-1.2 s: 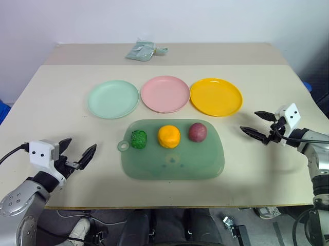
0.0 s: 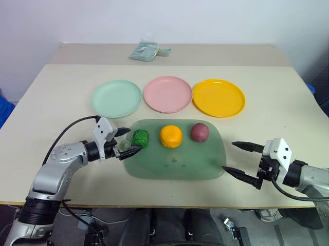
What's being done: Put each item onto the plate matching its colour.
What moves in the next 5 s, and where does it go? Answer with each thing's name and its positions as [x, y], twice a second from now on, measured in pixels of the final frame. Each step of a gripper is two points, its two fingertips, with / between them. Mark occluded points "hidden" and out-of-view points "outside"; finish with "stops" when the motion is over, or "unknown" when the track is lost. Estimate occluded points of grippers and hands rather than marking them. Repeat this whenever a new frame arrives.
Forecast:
green vegetable: [140, 139] [128, 121] [110, 95] [108, 99] [107, 100] [107, 100] [106, 100] [103, 101] stops
orange fruit: [171, 136] [171, 136] [171, 136] [171, 136] [171, 136] [176, 115] [198, 89] [220, 97] stops
purple-red passion fruit: [199, 132] [199, 132] [199, 132] [199, 132] [199, 132] hidden [198, 132] [194, 129] [184, 117] [174, 105] [166, 100]
left gripper: [142, 147]/[131, 129] [139, 128]/[125, 113] [121, 97]/[104, 91] [123, 108]/[106, 100] [134, 140]/[118, 122] [146, 162]/[133, 140] [153, 162]/[139, 141] [158, 161]/[143, 141] [151, 156]/[135, 138] [145, 150]/[127, 134] [138, 146]/[120, 131]
right gripper: [222, 167]/[231, 143] [206, 165]/[217, 141] [201, 155]/[213, 132] [190, 145]/[202, 123] [173, 143]/[182, 120] [170, 124]/[181, 106] [188, 94]/[202, 81] [198, 92]/[217, 81] [186, 92]/[204, 81] [174, 93]/[190, 81] [172, 91]/[189, 77]

